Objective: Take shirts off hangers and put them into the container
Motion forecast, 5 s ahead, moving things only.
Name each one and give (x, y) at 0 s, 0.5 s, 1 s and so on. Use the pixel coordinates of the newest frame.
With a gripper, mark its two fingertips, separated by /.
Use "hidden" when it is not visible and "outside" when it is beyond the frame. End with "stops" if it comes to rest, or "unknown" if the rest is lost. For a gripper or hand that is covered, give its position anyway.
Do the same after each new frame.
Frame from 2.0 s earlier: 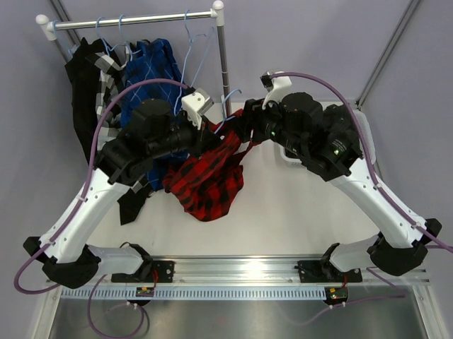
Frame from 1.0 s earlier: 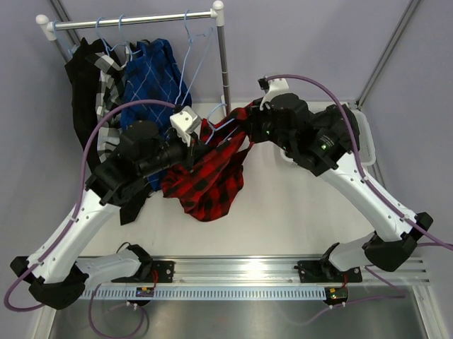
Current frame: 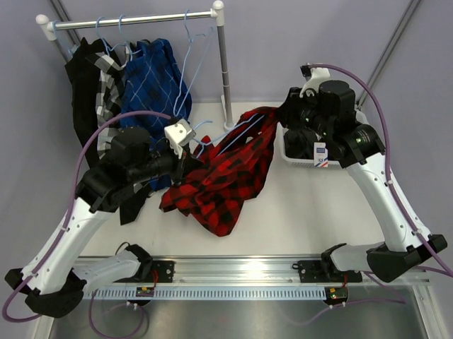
red and black plaid shirt: (224, 172) (224, 177) (224, 181) (225, 184) (220, 193) (219, 198) (221, 200) (225, 202) stops
light blue wire hanger: (218, 145) (224, 145) (219, 140) (210, 122) (209, 90) (204, 101) (205, 125) (213, 133) (219, 132) (224, 128) (229, 125)
robot's left gripper: (202, 162)/(202, 162) (206, 156)/(206, 157) (200, 154)/(200, 155) (186, 148)/(186, 149) (197, 107)/(198, 107) (185, 117)/(185, 117) (187, 139)/(187, 140) (198, 145)/(198, 145) (206, 145)/(207, 145) (211, 139)/(212, 139) (215, 135)/(216, 136)
robot's right gripper: (275, 112)/(280, 111) (262, 119)/(267, 116) (271, 127)/(271, 127) (285, 139)/(285, 139) (273, 155)/(273, 155) (283, 162)/(283, 162) (272, 162)/(291, 157) (260, 136)/(278, 129) (225, 117)/(241, 119) (224, 104)/(234, 111) (228, 104)/(228, 104)

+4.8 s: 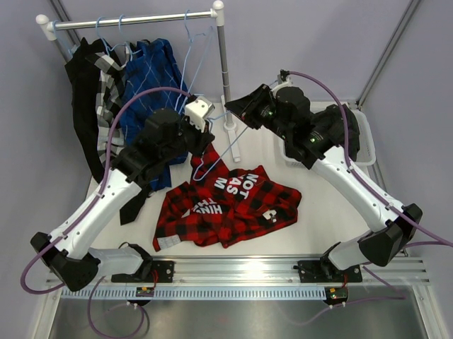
light blue wire hanger: (228, 126) (230, 123) (232, 119) (233, 117) (233, 119) (233, 119) (208, 102) (188, 96) (180, 87) (172, 78) (165, 69)
robot's left gripper: (214, 136)/(214, 137) (210, 137)/(224, 147) (206, 150)/(221, 162) (214, 153)/(217, 156) (216, 156)/(218, 158) (216, 156)/(216, 156) (192, 149)/(192, 149) (176, 135)/(176, 135) (161, 137)/(161, 137) (147, 139)/(148, 139) (159, 105)/(159, 105)
robot's right gripper: (227, 104)/(229, 107) (228, 105)/(228, 105) (232, 99)/(232, 99) (234, 94)/(234, 94) (234, 96)/(234, 96) (233, 92)/(237, 98) (241, 121)/(260, 126) (274, 134)/(298, 132) (271, 141)/(296, 138) (269, 142)/(293, 139) (269, 147)/(294, 143)

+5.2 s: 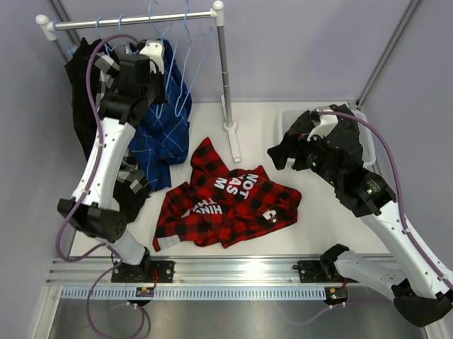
red and black plaid shirt: (225, 202) (225, 202) (225, 202) (225, 202) (225, 203) (233, 189) (283, 97) (332, 81) (326, 95) (319, 111) (322, 117)
robot's left gripper: (162, 91)/(162, 91) (165, 83)/(165, 83) (152, 92)/(172, 94) (107, 109)/(141, 109) (115, 139)/(147, 139) (117, 140)/(148, 141) (121, 139)/(152, 140) (127, 138)/(156, 140) (129, 138)/(158, 140) (131, 141)/(160, 143) (132, 141)/(161, 143)
robot's right gripper: (270, 150)/(294, 146) (267, 153)/(291, 149) (259, 164)/(282, 155) (223, 203)/(238, 183) (219, 210)/(234, 192) (229, 205)/(229, 205) (294, 67)/(294, 67) (371, 5)/(371, 5) (352, 38)/(352, 38) (338, 69)/(338, 69) (362, 83)/(362, 83)

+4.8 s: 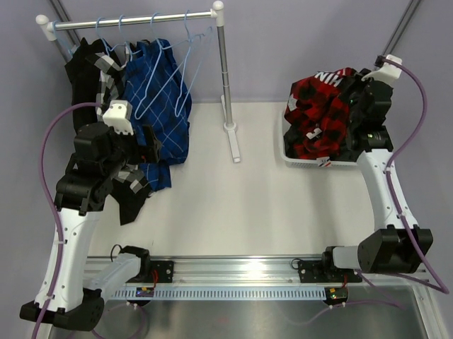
red and black plaid shirt: (322, 113) (321, 121) (321, 128) (321, 133) (323, 133) stops
light blue wire hanger: (134, 60) (134, 60) (134, 60) (134, 60) (134, 60) (134, 60) (134, 60) (134, 60) (134, 60) (137, 60) (123, 53)
robot's left gripper: (131, 141)/(160, 143) (133, 142)/(162, 144) (134, 142)/(162, 144) (134, 143)/(163, 145) (133, 142)/(161, 144) (129, 135)/(158, 137) (118, 129)/(149, 130) (120, 72)/(150, 68) (121, 73)/(141, 68) (139, 79)/(140, 79) (125, 67)/(126, 67)
robot's right gripper: (349, 79)/(349, 79) (363, 105)/(363, 105) (340, 115)/(340, 115) (333, 144)/(333, 144) (336, 125)/(355, 134) (364, 78)/(393, 90) (370, 86)/(404, 95) (326, 120)/(354, 119) (317, 133)/(345, 130) (314, 140)/(341, 136) (314, 141)/(340, 138)

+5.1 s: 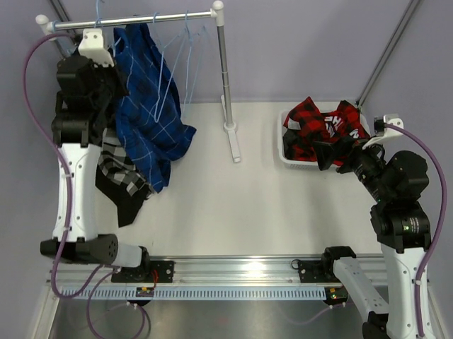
blue plaid shirt: (149, 107) (155, 137) (163, 162) (178, 166) (197, 170) (217, 172) (222, 175) stops
light blue wire hanger: (119, 51) (130, 103) (146, 145) (178, 145) (208, 139) (236, 131) (245, 133) (249, 137) stops
robot's left gripper: (122, 74)/(124, 74) (124, 138)/(125, 138) (141, 174)/(143, 174) (173, 173)/(174, 173) (215, 152)/(216, 152) (232, 146)/(233, 147) (232, 144)/(233, 145) (212, 138)/(229, 153) (233, 133)/(245, 144) (240, 129)/(245, 134) (240, 134)/(241, 135)
robot's right gripper: (314, 142)/(340, 138) (299, 149)/(324, 141) (293, 153)/(317, 143) (287, 149)/(310, 137) (260, 140)/(279, 123) (242, 107)/(261, 90) (233, 103)/(236, 100) (244, 111)/(244, 111) stops

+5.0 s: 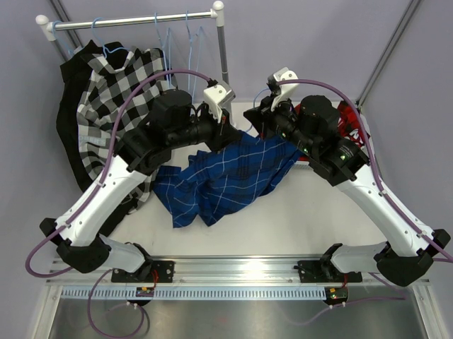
blue plaid shirt: (223, 176) (229, 168) (249, 160) (258, 167) (268, 182) (259, 188) (253, 192) (253, 192) (253, 193) (257, 198) (268, 201)
light blue wire hanger: (250, 136) (263, 131) (268, 122) (269, 126) (269, 135) (265, 147) (263, 153) (261, 151) (256, 156) (251, 165) (221, 152)
robot's left gripper: (240, 134)/(240, 135) (211, 138)/(211, 138) (197, 153)/(197, 153) (207, 163)/(207, 163) (182, 160)/(203, 177) (196, 147)/(213, 172) (227, 156)/(236, 170) (230, 161)/(234, 169) (228, 163)/(228, 163) (214, 174)/(214, 174) (189, 171)/(189, 171)
robot's right gripper: (247, 111)/(247, 111) (265, 103)/(265, 103) (282, 93)/(282, 93) (281, 90)/(281, 90) (282, 102)/(282, 102) (272, 126)/(272, 126) (265, 122)/(265, 122) (264, 117)/(264, 117) (261, 121)/(265, 118) (264, 146)/(286, 133) (302, 160)/(330, 162)

